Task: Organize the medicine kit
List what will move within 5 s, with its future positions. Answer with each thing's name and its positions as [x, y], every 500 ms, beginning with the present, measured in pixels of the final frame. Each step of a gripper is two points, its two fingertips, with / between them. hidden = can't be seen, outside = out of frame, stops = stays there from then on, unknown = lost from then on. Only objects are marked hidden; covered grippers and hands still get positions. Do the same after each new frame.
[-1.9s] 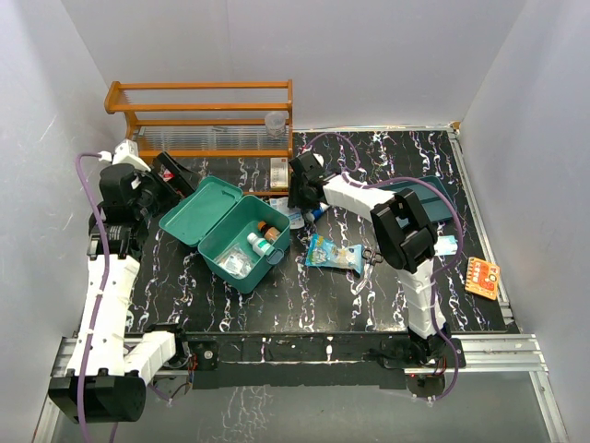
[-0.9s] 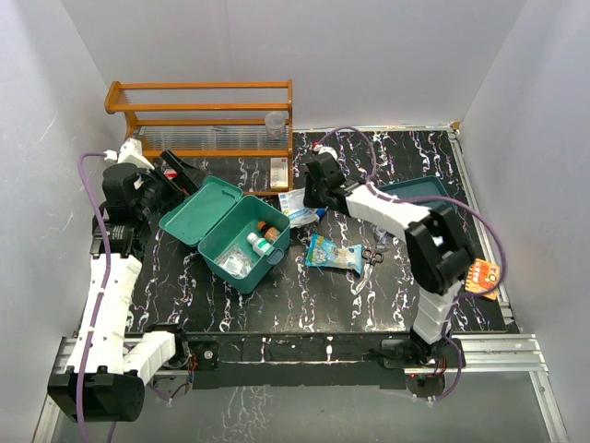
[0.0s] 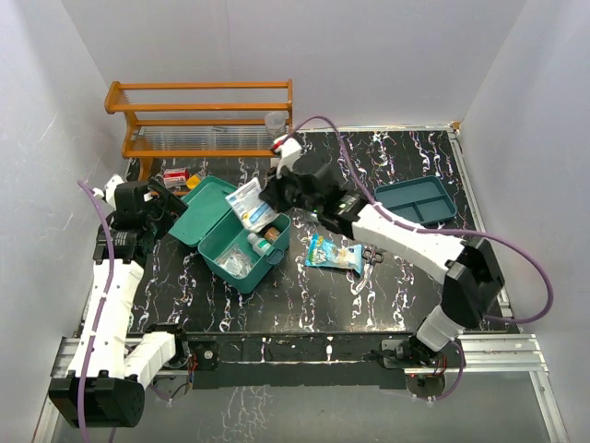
white gauze packet: [252, 205] [243, 241] [240, 255] [240, 259] stops
robot's left gripper: [160, 230]/[182, 205] [156, 233]/[179, 209] [157, 234]/[181, 210] [156, 232]/[181, 209] [156, 232]/[180, 209] [155, 231]/[180, 208] [161, 226]/[187, 205] [165, 217]/[190, 197] [168, 215]/[192, 196] [167, 217]/[192, 197] [170, 221]/[195, 203]
robot's right gripper: [261, 193]/[261, 193] [246, 233]/[246, 233] [242, 248]/[242, 248] [234, 234]/[242, 228] [234, 261]/[240, 255] [230, 249]/[238, 242] [283, 197]/[300, 194] [337, 219]/[358, 221] [368, 223]/[386, 228] [388, 230]/[404, 235] [386, 225]/[404, 233]

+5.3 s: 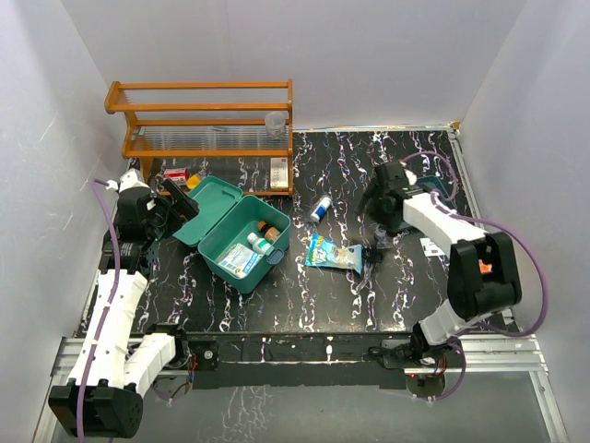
blue and white roll: [320, 209] [319, 206] [317, 205] [308, 203] [295, 199] [282, 196] [271, 198] [260, 202] [249, 207] hidden hidden
robot's left gripper: [170, 221]/[195, 203] [168, 219]/[194, 201] [170, 213]/[197, 197] [200, 202]/[223, 191] [258, 188]/[274, 180] [274, 195]/[279, 192] [274, 196]/[279, 194] [269, 201]/[271, 201] [243, 211]/[246, 213] [239, 218]/[243, 220] [241, 223]/[244, 225]
robot's right gripper: [360, 214]/[379, 225] [322, 201]/[336, 211] [322, 199]/[326, 202] [315, 182]/[318, 185] [289, 174]/[291, 176] [280, 180]/[282, 182] [278, 179]/[281, 181] [278, 175]/[290, 184] [311, 161]/[325, 171] [317, 173]/[331, 183] [321, 175]/[335, 186]

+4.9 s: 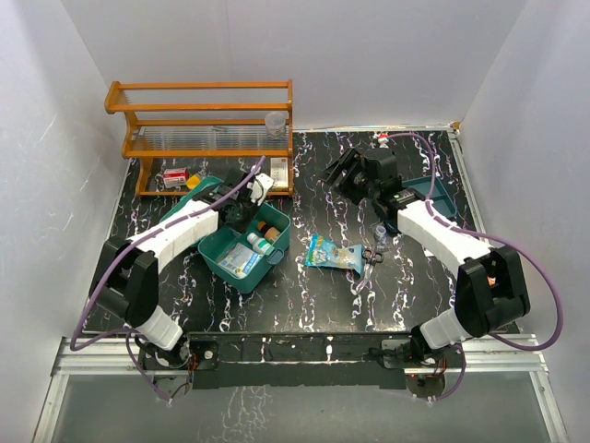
blue cotton swab bag: [334, 255] [334, 255] [334, 255] [334, 255] [334, 255] [334, 255] [334, 255] [334, 255] [333, 254] [330, 231] [313, 196]
robot's left gripper: [242, 223]/[245, 225] [244, 225]/[248, 228] [244, 221]/[251, 226] [244, 204]/[254, 208] [244, 155]/[274, 164] [245, 153]/[276, 165] [252, 157]/[280, 169] [255, 160]/[283, 172] [256, 161]/[284, 172] [271, 172]/[296, 182] [286, 178]/[307, 186]
robot's right gripper: [320, 175]/[334, 186] [322, 179]/[336, 190] [323, 180]/[336, 191] [336, 184]/[351, 195] [392, 189]/[410, 201] [389, 209]/[408, 218] [374, 211]/[390, 218] [348, 249]/[363, 254] [352, 254]/[353, 255] [351, 217]/[351, 217] [330, 177]/[330, 177]

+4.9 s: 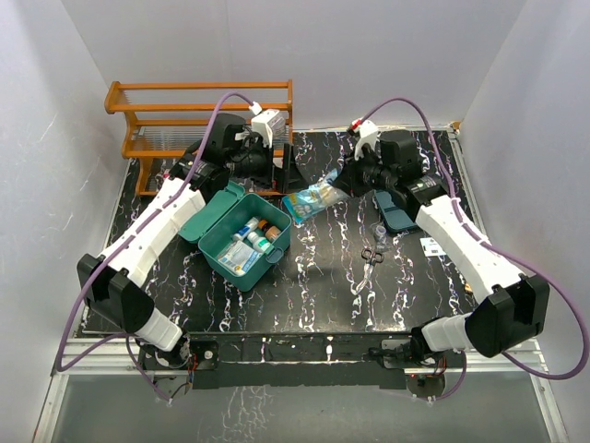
blue cotton swab bag: [316, 197] [292, 196] [287, 202] [271, 204] [248, 201] [237, 195] [235, 202] [233, 218] [235, 232] [235, 243] [232, 249]
robot's left gripper: [286, 177]/[307, 186] [287, 186]/[304, 192] [282, 197]/[296, 201] [277, 208]/[279, 209] [240, 208]/[242, 207] [244, 199]/[245, 198] [223, 209]/[238, 197] [157, 194]/[183, 177] [160, 190]/[188, 174] [163, 189]/[191, 174] [165, 190]/[194, 176]
robot's right gripper: [333, 181]/[333, 181] [305, 173]/[305, 173] [297, 179]/[297, 179] [284, 182]/[294, 171] [267, 176]/[278, 176] [246, 193]/[249, 194] [248, 194]/[248, 194] [235, 225]/[235, 225] [240, 228]/[240, 228] [241, 238]/[241, 238] [239, 249]/[239, 249]

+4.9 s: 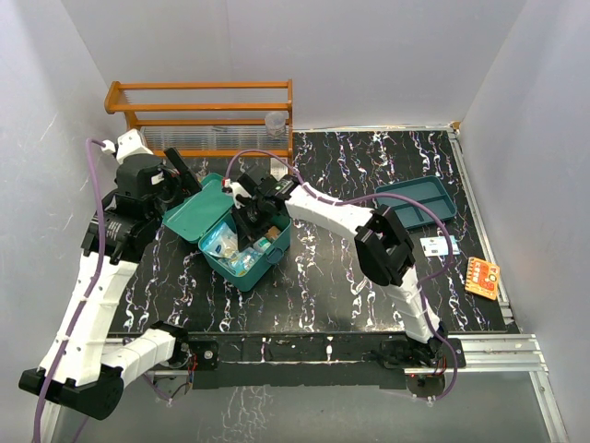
robot's right gripper: [239, 249]/[239, 249] [239, 251]/[239, 251] [237, 252]/[243, 249] [231, 243]/[241, 235] [226, 252]/[230, 249] [224, 251]/[231, 245] [232, 238]/[241, 232] [242, 266]/[246, 263] [239, 260]/[243, 255] [231, 251]/[241, 242] [231, 258]/[239, 250]

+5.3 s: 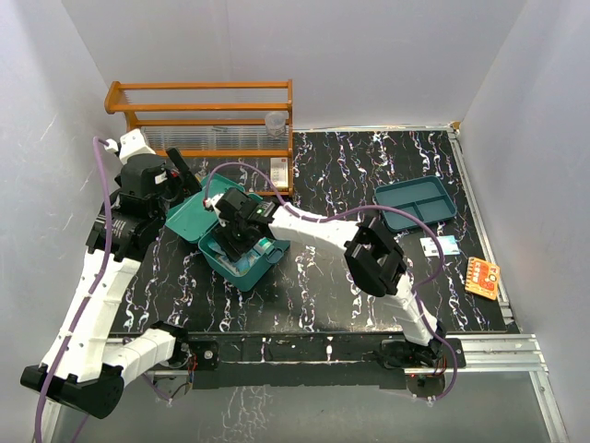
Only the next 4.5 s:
teal divided tray: [415, 203] [415, 203] [415, 203] [414, 203] [402, 206] [377, 212] [359, 222] stops
small clear cup: hidden [381, 236] [381, 236] [381, 236] [377, 239] [370, 244] [371, 251] stops
robot's left gripper: [163, 189]/[192, 175] [168, 182]/[198, 169] [195, 181]/[227, 176] [209, 181]/[239, 178] [210, 181]/[240, 178] [209, 182]/[239, 178] [209, 181]/[239, 178] [212, 181]/[242, 179] [226, 182]/[254, 185] [226, 182]/[255, 185]
robot's right gripper: [230, 258]/[240, 247] [258, 197]/[277, 190] [377, 183]/[398, 191] [378, 211]/[393, 215] [368, 213]/[371, 213] [339, 228]/[340, 228] [328, 243]/[337, 239] [357, 220]/[364, 223] [372, 242]/[379, 247] [372, 247]/[376, 249]

